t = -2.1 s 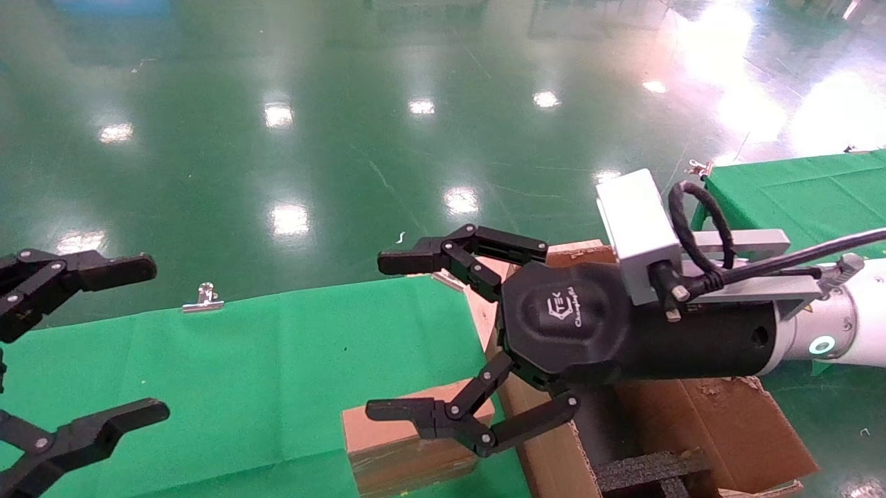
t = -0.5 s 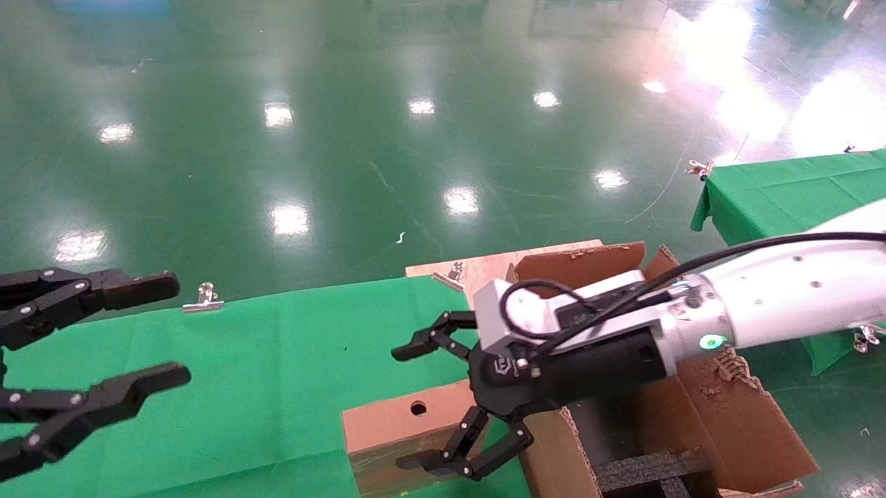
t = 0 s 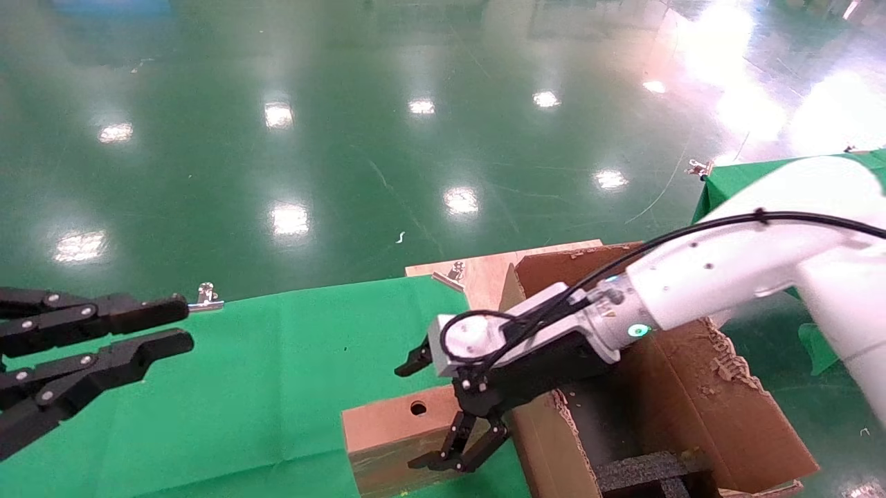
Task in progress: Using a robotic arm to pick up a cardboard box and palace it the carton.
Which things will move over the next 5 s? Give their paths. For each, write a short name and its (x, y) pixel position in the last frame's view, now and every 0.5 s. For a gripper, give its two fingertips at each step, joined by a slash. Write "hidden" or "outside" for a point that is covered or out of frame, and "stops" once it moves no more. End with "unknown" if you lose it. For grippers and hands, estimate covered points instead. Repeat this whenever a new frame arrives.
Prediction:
small cardboard box: (417, 440) (417, 440) (417, 440) (417, 441) (418, 444) (429, 365) (447, 232) (585, 232) (684, 277) (671, 287) (684, 330)
robot's left gripper: (52, 406)/(47, 363) (53, 388)/(52, 378) (53, 389)/(52, 376) (50, 412)/(44, 358) (33, 449)/(22, 337) (17, 471)/(5, 328) stops
robot's right gripper: (404, 462)/(391, 390) (426, 457)/(403, 393) (431, 459)/(405, 399) (425, 454)/(405, 405) (415, 441)/(406, 417) (411, 359)/(406, 344) (449, 238)/(446, 223) (582, 221)/(581, 208) (665, 261)/(666, 250) (664, 271)/(665, 261) (669, 310)/(674, 302)

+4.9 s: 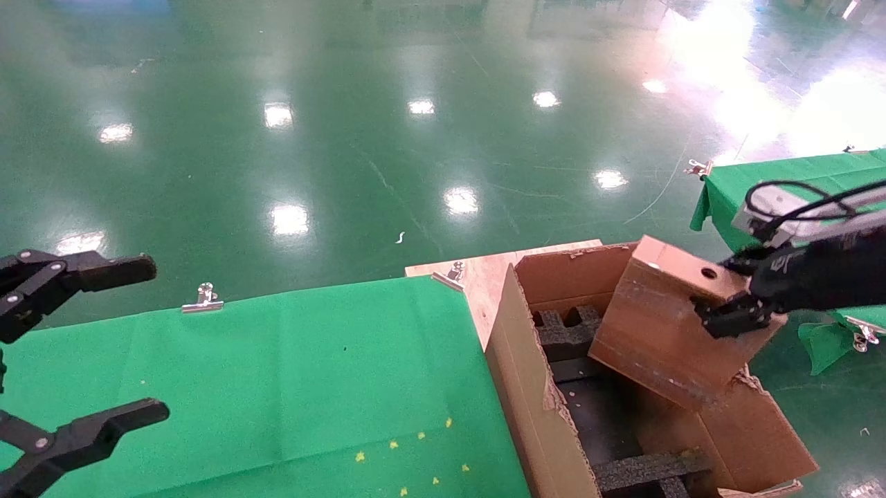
small cardboard box: (682, 322) (688, 360) (713, 349) (714, 356) (702, 350) (688, 353) (678, 373) (670, 389) (666, 395) (662, 400) (657, 404)
robot's right gripper: (668, 301)/(672, 293) (671, 330)/(677, 325) (693, 324)/(701, 321) (698, 327)/(706, 324) (692, 321)/(700, 319) (675, 324)/(683, 322) (661, 348)/(669, 346) (644, 369)/(651, 367) (639, 391)/(646, 389) (637, 394)/(645, 392) (634, 381)/(652, 375)

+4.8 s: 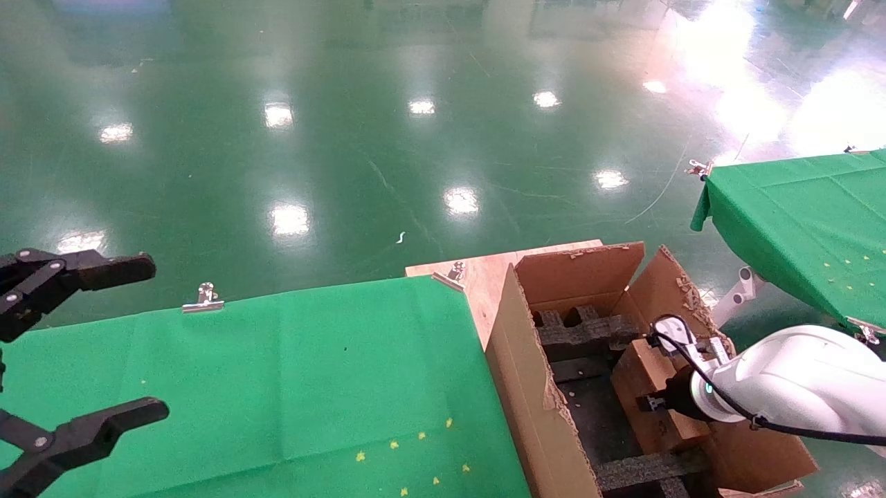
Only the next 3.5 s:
robot's right gripper: (636, 388)/(648, 384) (620, 352)/(649, 342) (557, 258)/(594, 234) (523, 225)/(562, 196) (513, 249)/(551, 220) (467, 299)/(500, 265) (413, 344)/(439, 296) (369, 381)/(385, 303)

